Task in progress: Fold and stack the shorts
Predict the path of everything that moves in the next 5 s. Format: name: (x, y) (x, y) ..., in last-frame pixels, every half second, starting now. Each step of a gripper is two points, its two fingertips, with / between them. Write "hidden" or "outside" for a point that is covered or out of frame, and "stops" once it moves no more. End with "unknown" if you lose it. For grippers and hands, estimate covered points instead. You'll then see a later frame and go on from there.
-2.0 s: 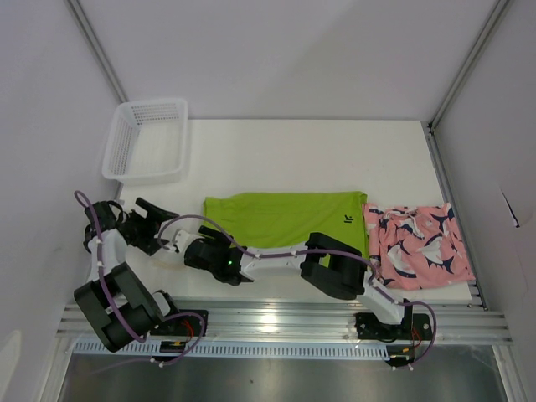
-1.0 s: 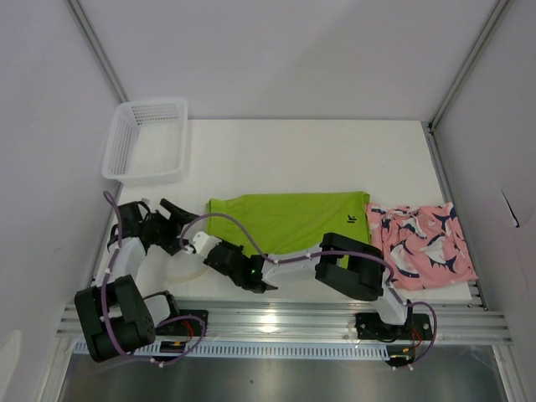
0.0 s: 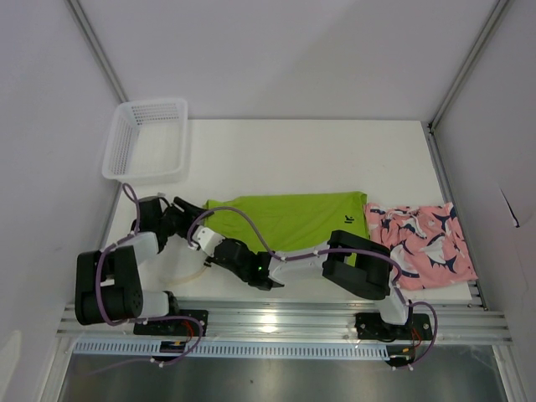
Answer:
lime green shorts: (292, 229) (291, 229) (284, 228) (274, 226) (270, 224) (270, 223) (271, 223) (275, 222) (272, 218) (250, 224) (250, 224)
robot's left gripper: (208, 226)/(212, 212) (214, 223)/(216, 218) (209, 212)/(209, 212) (201, 206)/(202, 206) (200, 197)/(200, 197) (200, 189)/(200, 189) (206, 184)/(206, 184) (227, 174)/(227, 174) (235, 178)/(235, 178) (221, 177)/(221, 177) (214, 176)/(215, 176)
robot's right gripper: (219, 245)/(219, 245) (218, 246)/(218, 246) (215, 246)/(221, 238) (257, 220)/(257, 220) (247, 246)/(247, 246) (255, 252)/(255, 252) (254, 250)/(254, 250) (247, 246)/(247, 246) (232, 238)/(232, 238) (205, 242)/(205, 242) (219, 213)/(225, 219)

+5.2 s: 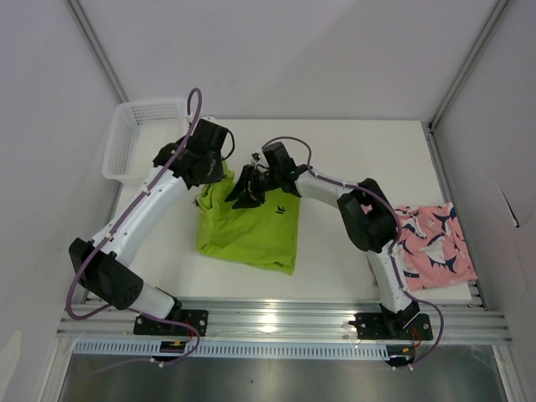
lime green shorts: (250, 224) (251, 225) (254, 227) (258, 226) (260, 226) (260, 226) (260, 225) (260, 225) (261, 223) (261, 218) (264, 223)
robot's left gripper: (213, 176)/(214, 176) (222, 180)/(223, 180) (245, 188)/(245, 188) (258, 199)/(259, 199) (264, 206)/(291, 198) (252, 192)/(278, 184) (217, 206)/(242, 195) (203, 208)/(230, 199) (188, 209)/(217, 201) (180, 216)/(209, 208) (181, 215)/(210, 207)
robot's right gripper: (226, 202)/(232, 208) (276, 202)/(282, 207) (296, 218)/(298, 219) (307, 214)/(309, 215) (316, 214)/(319, 215) (302, 211)/(315, 218) (269, 240)/(291, 253) (251, 255)/(268, 273) (249, 246)/(259, 266) (261, 243)/(262, 247) (269, 264)/(269, 264)

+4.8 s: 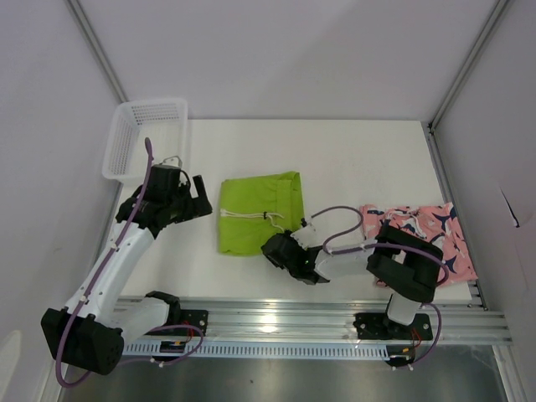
lime green shorts: (261, 215) (267, 236) (273, 257) (275, 261) stops
robot's left gripper: (181, 215)/(209, 207) (183, 216)/(211, 208) (200, 238)/(225, 229) (216, 247)/(239, 240) (223, 254)/(244, 249) (221, 256)/(243, 252) (230, 255)/(239, 253) (238, 258)/(239, 258) stops
robot's right gripper: (264, 247)/(264, 247) (290, 280)/(290, 280) (304, 231)/(327, 236) (307, 255)/(328, 257) (307, 260)/(318, 261) (306, 260)/(314, 261) (308, 260)/(313, 261) (306, 259)/(306, 259) (306, 258)/(306, 258) (304, 256)/(317, 256) (300, 255)/(305, 255)

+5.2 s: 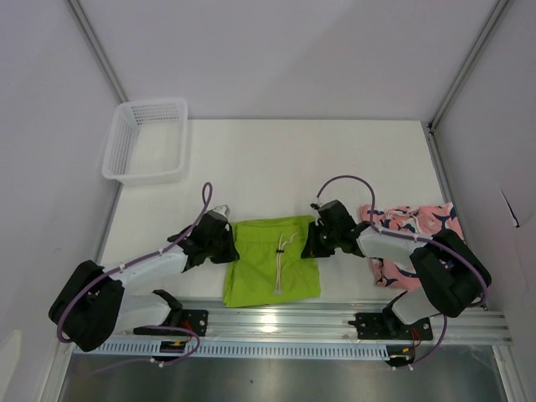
lime green shorts: (272, 261) (294, 249) (340, 239) (392, 232) (415, 237) (417, 238) (416, 241) (416, 243) (415, 245) (414, 245) (411, 242)
robot's left gripper: (238, 256)/(238, 256) (263, 241)/(263, 241) (306, 224)/(306, 224) (366, 226)/(366, 226) (384, 236)/(384, 236) (388, 234)/(388, 234) (387, 237)/(387, 237) (361, 240)/(383, 241) (362, 228)/(386, 228) (390, 221)/(399, 222) (373, 230)/(378, 229)
robot's right gripper: (303, 256)/(303, 256) (321, 237)/(321, 237) (351, 216)/(351, 216) (418, 216)/(418, 216) (438, 219)/(438, 219) (441, 220)/(441, 220) (441, 226)/(441, 226) (449, 207)/(466, 224) (418, 201)/(421, 207) (410, 213)/(410, 213) (405, 219)/(405, 219)

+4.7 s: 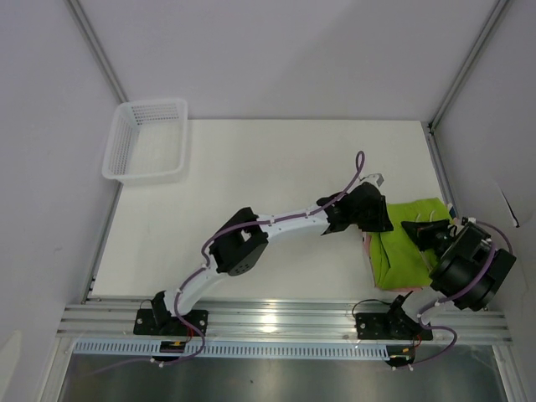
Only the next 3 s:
robot's left gripper: (386, 228)/(392, 228) (376, 224)/(381, 223) (369, 209)/(380, 208) (333, 198)/(348, 197) (249, 205)/(276, 203) (204, 226)/(233, 223) (201, 236)/(228, 235)
robot's right gripper: (404, 222)/(404, 222) (408, 210)/(408, 210) (386, 224)/(386, 224) (378, 236)/(378, 236) (366, 199)/(381, 207) (355, 211)/(379, 215) (350, 224)/(374, 227)

